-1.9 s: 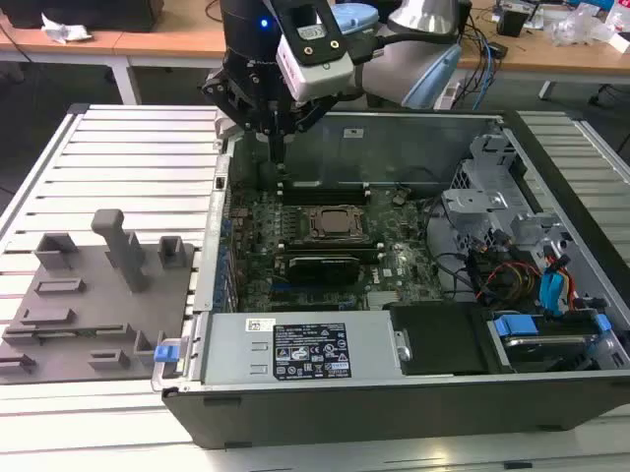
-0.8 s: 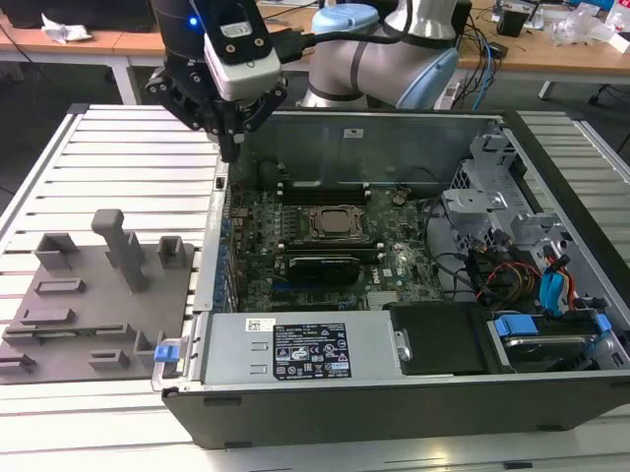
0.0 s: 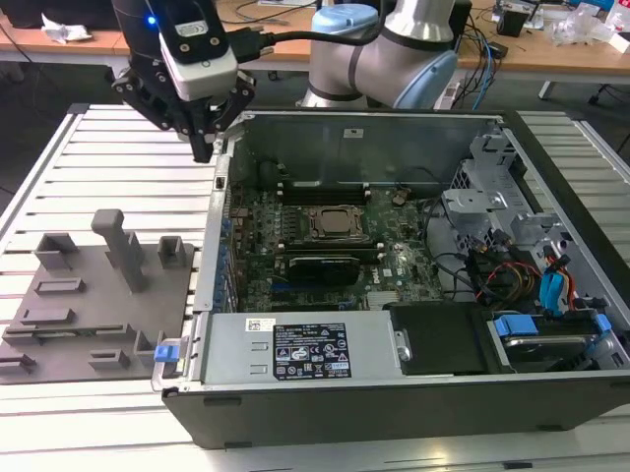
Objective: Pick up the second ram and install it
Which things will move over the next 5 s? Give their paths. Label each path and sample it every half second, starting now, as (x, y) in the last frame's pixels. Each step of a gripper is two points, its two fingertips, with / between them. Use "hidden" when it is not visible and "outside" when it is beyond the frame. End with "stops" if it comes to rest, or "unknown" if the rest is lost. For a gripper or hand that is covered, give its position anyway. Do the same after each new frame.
black robot gripper: (198, 161)/(206, 161) (190, 161)/(198, 161) (182, 161)/(190, 162) (172, 161)/(180, 162) (161, 161)/(169, 162) (147, 161)/(155, 162) (133, 162)/(142, 163) (119, 162)/(128, 163) (105, 162)/(114, 163) (91, 163)/(99, 164) (80, 164)/(88, 164)

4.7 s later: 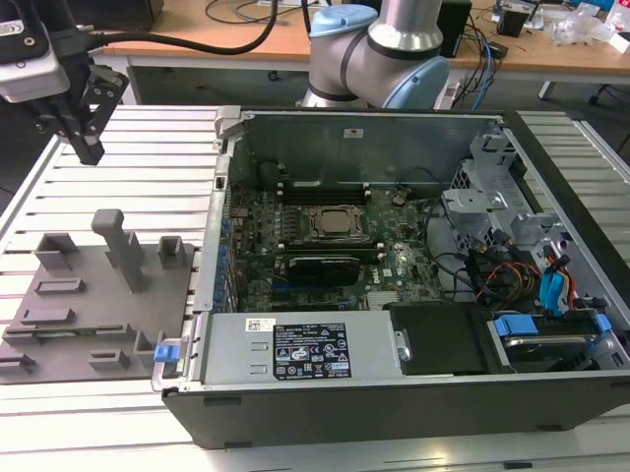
black robot gripper: (86, 163)/(93, 164) (76, 164)/(84, 164) (65, 164)/(74, 164) (54, 165)/(62, 165) (46, 165)/(55, 166) (37, 165)/(46, 166) (30, 166)/(38, 166) (23, 167)/(31, 167) (16, 169)/(25, 169) (11, 178)/(20, 178) (7, 187)/(16, 187)

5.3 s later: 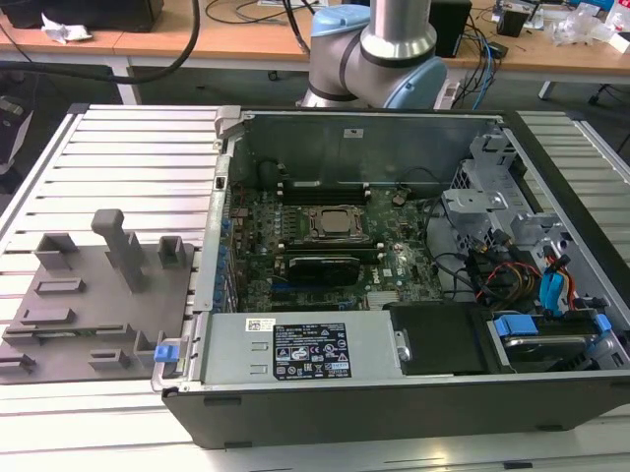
black robot gripper: (5, 191)/(14, 191) (3, 196)/(11, 196) (1, 201)/(9, 200) (0, 206)/(7, 205) (0, 208)/(5, 207) (0, 208)/(5, 207) (0, 209)/(4, 206) (0, 209)/(4, 206) outside outside outside

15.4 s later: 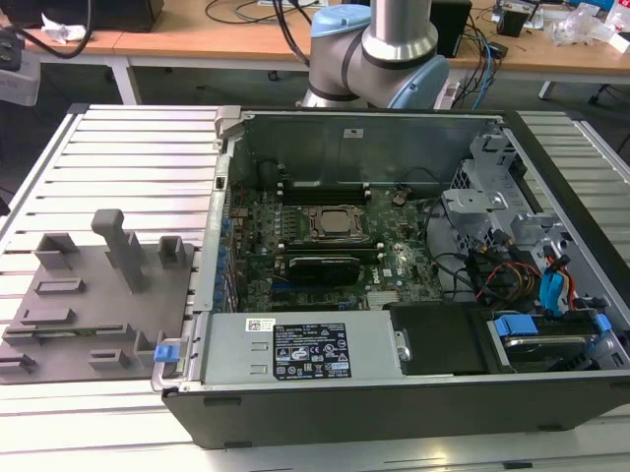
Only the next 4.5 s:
black robot gripper: (0, 230)/(7, 211) (0, 233)/(10, 216) (0, 237)/(13, 219) (1, 240)/(15, 223) (3, 243)/(16, 226) (6, 247)/(19, 229) (9, 252)/(23, 233) (12, 256)/(25, 237) (15, 261)/(28, 243) (19, 268)/(32, 249)

